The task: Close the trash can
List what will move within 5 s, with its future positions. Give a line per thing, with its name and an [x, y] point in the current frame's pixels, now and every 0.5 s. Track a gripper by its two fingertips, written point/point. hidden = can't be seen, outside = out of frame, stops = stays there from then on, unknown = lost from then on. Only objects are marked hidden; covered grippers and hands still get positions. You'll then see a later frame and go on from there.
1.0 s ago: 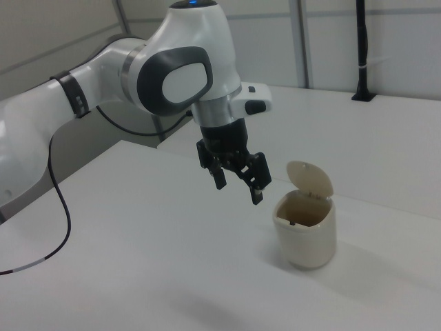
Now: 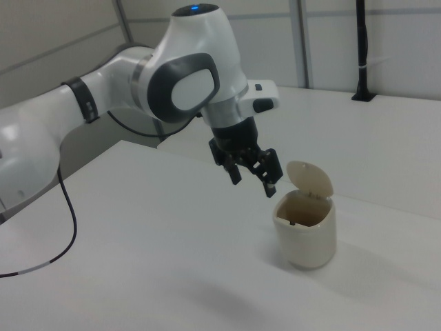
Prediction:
cream trash can lid: [310, 179] [310, 179] [310, 179] [310, 179] [310, 179] [306, 189] [304, 197] [303, 204] [303, 206] stops
gripper: [272, 195]/[240, 183] [290, 192]/[272, 183] [285, 169]/[278, 166] [296, 142]/[291, 141] [306, 152]/[301, 151] [308, 165]/[303, 163] [297, 194]/[292, 192] [295, 207]/[290, 206] [291, 218]/[286, 217] [290, 219]/[286, 217] [294, 198]/[280, 193]

